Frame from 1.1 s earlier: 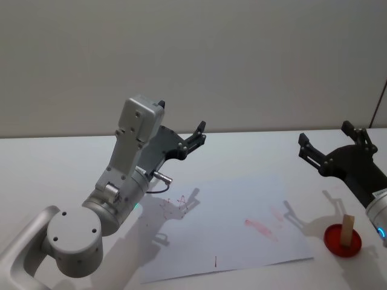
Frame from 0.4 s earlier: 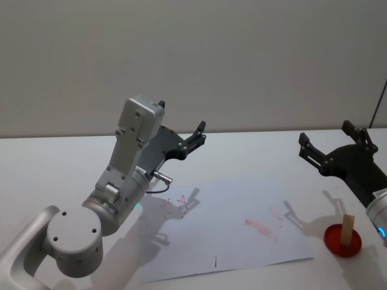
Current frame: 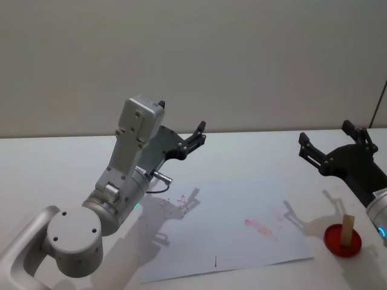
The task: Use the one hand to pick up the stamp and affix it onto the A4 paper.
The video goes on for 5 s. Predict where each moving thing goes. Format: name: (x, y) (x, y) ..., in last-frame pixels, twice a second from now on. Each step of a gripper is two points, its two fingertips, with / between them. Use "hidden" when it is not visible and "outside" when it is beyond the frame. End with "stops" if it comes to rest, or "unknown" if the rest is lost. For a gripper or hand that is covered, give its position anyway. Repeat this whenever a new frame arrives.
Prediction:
wooden stamp: (347, 231) (347, 231) (347, 231) (347, 231) (347, 231) (347, 231) (347, 231) (345, 225) (340, 215) (312, 199) (276, 181)
robot's right gripper: (302, 138)/(343, 126) (306, 146)/(348, 135) (326, 179)/(371, 171) (331, 208)/(377, 202) (328, 224)/(372, 218) (325, 230)/(369, 223) (330, 230)/(362, 225) (341, 230)/(352, 228) (337, 220)/(347, 218) (310, 186)/(319, 183) (271, 175)/(279, 171)

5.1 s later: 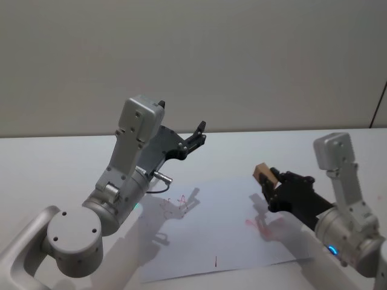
wooden stamp: (266, 176) (245, 187) (241, 193) (240, 192) (244, 175) (264, 154) (307, 183) (338, 208) (347, 224) (346, 234) (345, 236)
robot's right gripper: (261, 178)/(269, 174) (241, 188)/(248, 185) (236, 194)/(243, 191) (236, 195)/(243, 191) (236, 174)/(243, 170) (263, 152)/(271, 149) (307, 188)/(316, 185) (340, 213)/(349, 210) (341, 227)/(351, 224) (341, 235)/(351, 232) (331, 239)/(359, 230)

